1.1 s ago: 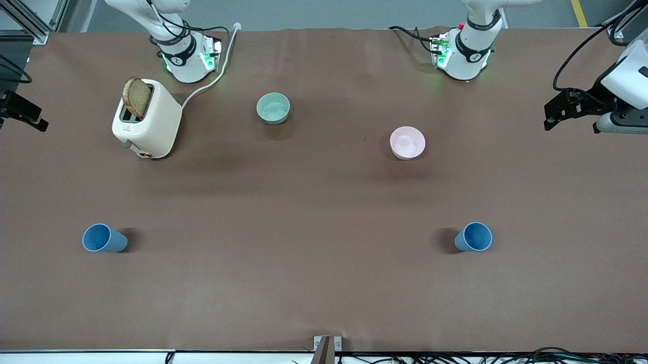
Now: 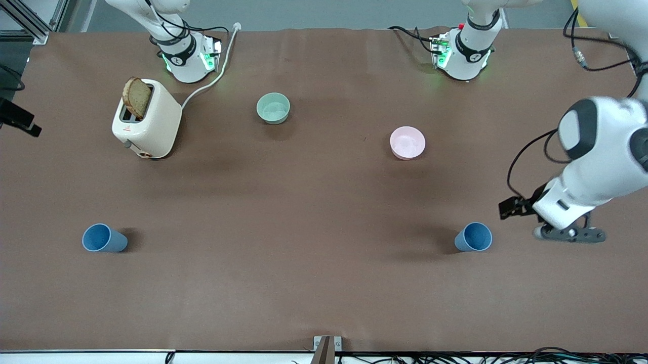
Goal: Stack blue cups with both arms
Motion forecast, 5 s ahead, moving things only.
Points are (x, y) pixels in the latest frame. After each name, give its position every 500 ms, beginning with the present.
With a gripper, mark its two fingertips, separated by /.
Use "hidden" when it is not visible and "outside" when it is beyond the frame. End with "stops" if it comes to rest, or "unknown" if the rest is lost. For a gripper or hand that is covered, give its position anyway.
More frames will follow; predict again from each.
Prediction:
blue cup: (474, 238) (473, 238) (472, 238) (420, 222) (366, 206) (349, 199) (341, 194) (332, 189) stops
blue cup: (104, 239) (104, 239) (104, 239) (105, 238) (106, 238) (134, 224) (169, 206) (204, 189) (283, 186) (324, 180) (332, 180)
robot's left gripper: (504, 215)/(539, 218) (479, 238)/(508, 239) (480, 241)/(490, 241) (476, 241)/(478, 241) (382, 209)/(383, 209) (339, 188)/(340, 187) (344, 205)/(365, 198) (456, 211)/(492, 201) (551, 167)/(597, 163) (552, 133)/(597, 131) (544, 141)/(589, 140)
robot's right gripper: outside/(38, 133) outside/(35, 191) (48, 231)/(78, 229) (71, 243)/(98, 238) (86, 242)/(93, 240) (79, 229)/(80, 229) (88, 195)/(89, 195) (187, 186)/(188, 186) (277, 182)/(278, 183) (317, 172)/(319, 172) (321, 174)/(322, 175)

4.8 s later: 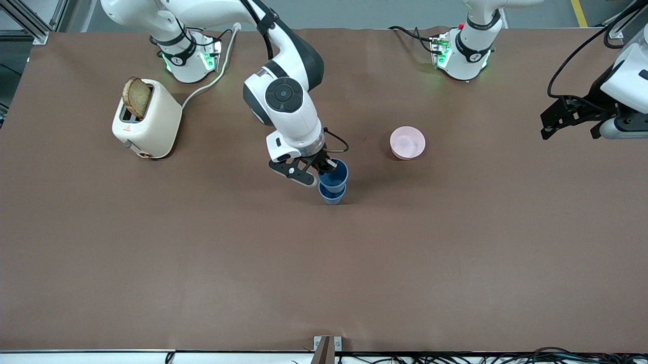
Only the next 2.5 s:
robot's left gripper: (545, 136)/(590, 136) (547, 140)/(592, 140) (532, 134)/(576, 134) (527, 131)/(571, 130) stops
robot's right gripper: (321, 172)/(322, 172) (319, 179)/(320, 179) (315, 178)/(318, 180) (304, 180)/(323, 188) (203, 190)/(234, 200) (69, 164)/(105, 173)

